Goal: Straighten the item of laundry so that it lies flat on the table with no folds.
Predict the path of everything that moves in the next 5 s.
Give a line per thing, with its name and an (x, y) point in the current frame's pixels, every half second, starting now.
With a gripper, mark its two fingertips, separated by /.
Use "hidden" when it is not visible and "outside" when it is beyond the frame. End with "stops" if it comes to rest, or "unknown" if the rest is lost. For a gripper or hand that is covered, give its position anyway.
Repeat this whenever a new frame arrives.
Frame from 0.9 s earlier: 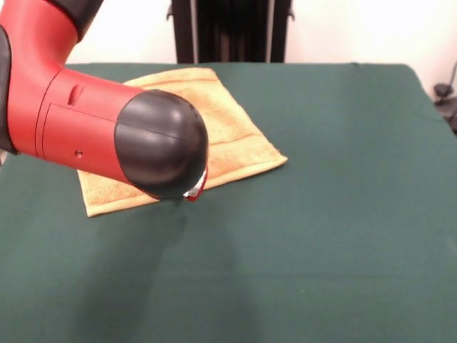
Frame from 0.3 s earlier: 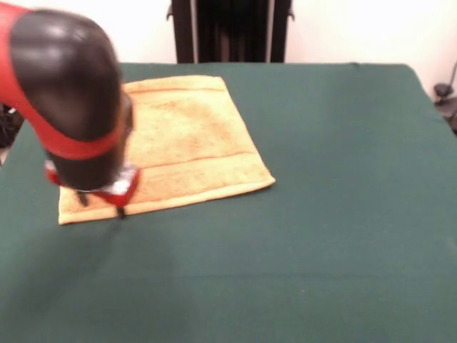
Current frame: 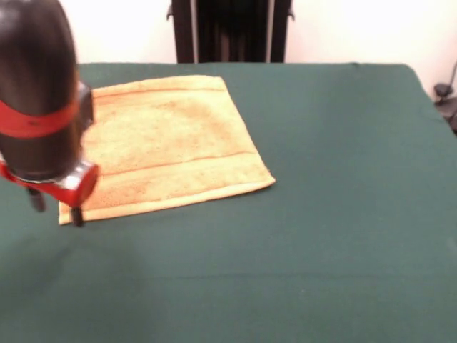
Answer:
gripper: (76, 226)/(48, 214) (55, 221)/(26, 208) (58, 244)/(28, 231) (70, 247)/(42, 236) (67, 252)/(38, 240) (64, 254)/(36, 242) (64, 254)/(35, 242) (63, 254)/(34, 242) (61, 255)/(33, 243) (60, 252)/(31, 240) (49, 208)/(17, 195)

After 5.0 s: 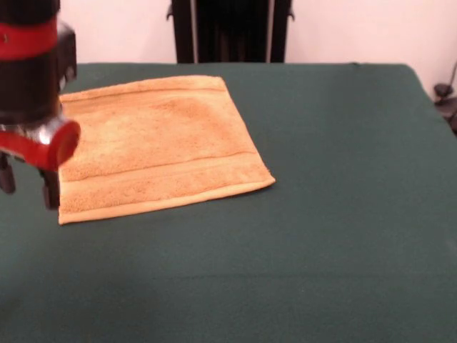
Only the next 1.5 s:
gripper: (49, 208)/(17, 195) (9, 161)/outside outside outside

